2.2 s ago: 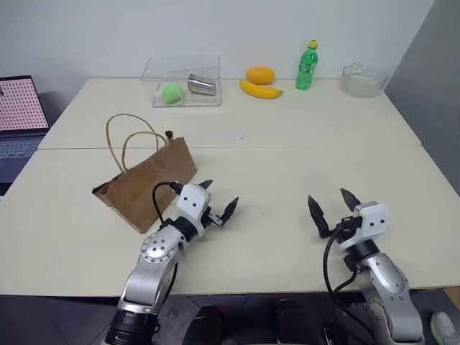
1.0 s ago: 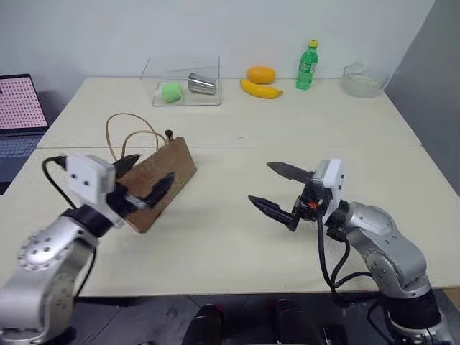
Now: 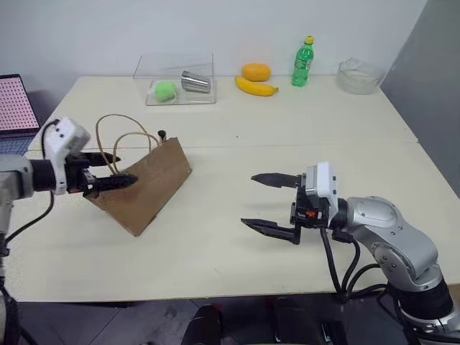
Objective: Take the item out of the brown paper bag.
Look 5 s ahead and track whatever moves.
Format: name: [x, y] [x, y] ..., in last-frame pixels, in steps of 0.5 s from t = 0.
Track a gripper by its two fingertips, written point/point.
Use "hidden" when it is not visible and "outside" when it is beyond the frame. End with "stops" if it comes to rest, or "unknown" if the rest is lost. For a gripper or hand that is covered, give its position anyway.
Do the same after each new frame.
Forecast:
brown paper bag: [142, 185] [142, 185] [142, 180] [152, 176] [164, 177] [160, 178] [159, 178] [159, 178] [159, 178] [158, 177] [170, 165]
left gripper: [121, 159]/[138, 178] [127, 163]/[142, 179] [139, 158]/[147, 166] [171, 142]/[174, 146] [203, 130]/[204, 133] [177, 125]/[183, 138] [143, 119]/[156, 142] [150, 122]/[161, 146] [152, 118]/[163, 140] [150, 107]/[159, 120] [165, 96]/[167, 99]
right gripper: [251, 178]/[241, 219] [253, 176]/[241, 218] [254, 176]/[241, 216] [266, 172]/[246, 209] [283, 169]/[255, 203] [275, 171]/[248, 206] [261, 170]/[239, 205] [260, 173]/[239, 209] [259, 175]/[239, 211] [261, 175]/[241, 211] [265, 176]/[245, 212]

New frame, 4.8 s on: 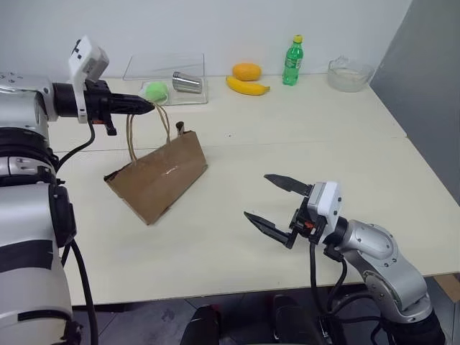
brown paper bag: [157, 175] [189, 149] [217, 152] [227, 148] [234, 148] [231, 151] [232, 152] [238, 152] [236, 154] [235, 158] [237, 174]
left gripper: [153, 105]/[155, 108] [182, 83]/[184, 87] [225, 85]/[226, 88] [244, 84]/[245, 87] [248, 83]/[249, 91] [230, 76]/[234, 106] [201, 103]/[210, 129] [209, 161]/[228, 184] [199, 169]/[223, 188] [198, 180]/[221, 202] [183, 191]/[205, 217]
right gripper: [264, 175]/[244, 211] [267, 178]/[247, 213] [285, 174]/[258, 203] [293, 175]/[263, 203] [296, 169]/[264, 197] [293, 167]/[262, 196] [288, 161]/[262, 189] [285, 130]/[270, 150] [268, 108]/[267, 112] [255, 147]/[255, 150] [254, 193]/[253, 196]

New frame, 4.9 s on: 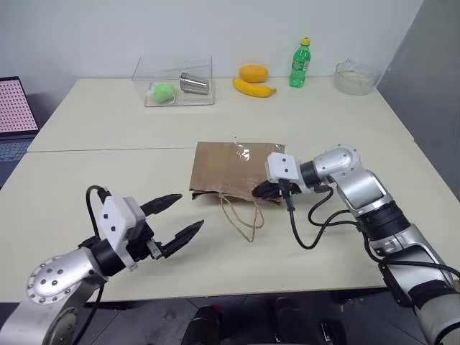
brown paper bag: [236, 170] [240, 188] [242, 187] [243, 186] [243, 186] [243, 186] [244, 183] [245, 181] [249, 174] [247, 166] [251, 175]
left gripper: [183, 195]/[204, 220] [185, 175]/[207, 208] [206, 181]/[217, 219] [228, 192]/[229, 231] [246, 201]/[242, 238] [256, 209]/[255, 219] [258, 198]/[256, 202] [261, 182]/[260, 186] [266, 122]/[267, 125] [263, 101]/[264, 104] [268, 121]/[269, 124]
right gripper: [253, 190]/[252, 193] [258, 206]/[257, 208] [274, 212]/[265, 236] [280, 217]/[268, 248] [283, 218]/[270, 248] [277, 232]/[266, 264] [250, 233]/[240, 262] [241, 237]/[237, 245] [241, 236]/[239, 238] [252, 214]/[248, 221] [275, 202]/[261, 229]

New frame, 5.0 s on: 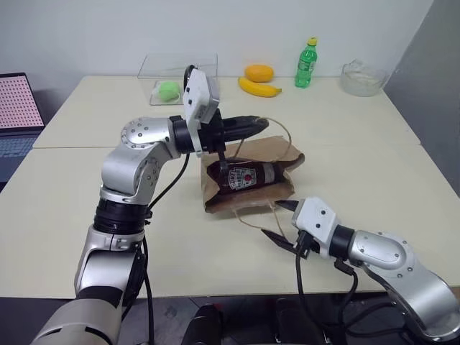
brown paper bag: [251, 175] [249, 178] [248, 179] [247, 181] [248, 178] [245, 181] [234, 181] stops
Heinz ketchup bottle: [243, 178] [241, 179] [241, 180] [241, 180] [241, 179] [237, 181] [265, 142] [319, 82] [358, 80] [349, 145] [345, 182]
left gripper: [268, 121]/[269, 124] [267, 124]/[267, 127] [261, 109]/[261, 112] [258, 100]/[258, 103] [257, 98]/[257, 101] [250, 98]/[251, 101] [246, 97]/[247, 100] [244, 97]/[244, 100] [242, 97]/[243, 99] [244, 98]/[245, 101] [246, 98]/[246, 101]
right gripper: [275, 202]/[261, 229] [269, 183]/[256, 211] [254, 173]/[248, 200] [249, 169]/[246, 194] [249, 169]/[248, 190] [246, 171]/[244, 193] [275, 134]/[265, 160] [326, 80]/[304, 108] [366, 81]/[341, 109] [359, 137]/[344, 167] [359, 175]/[347, 207]

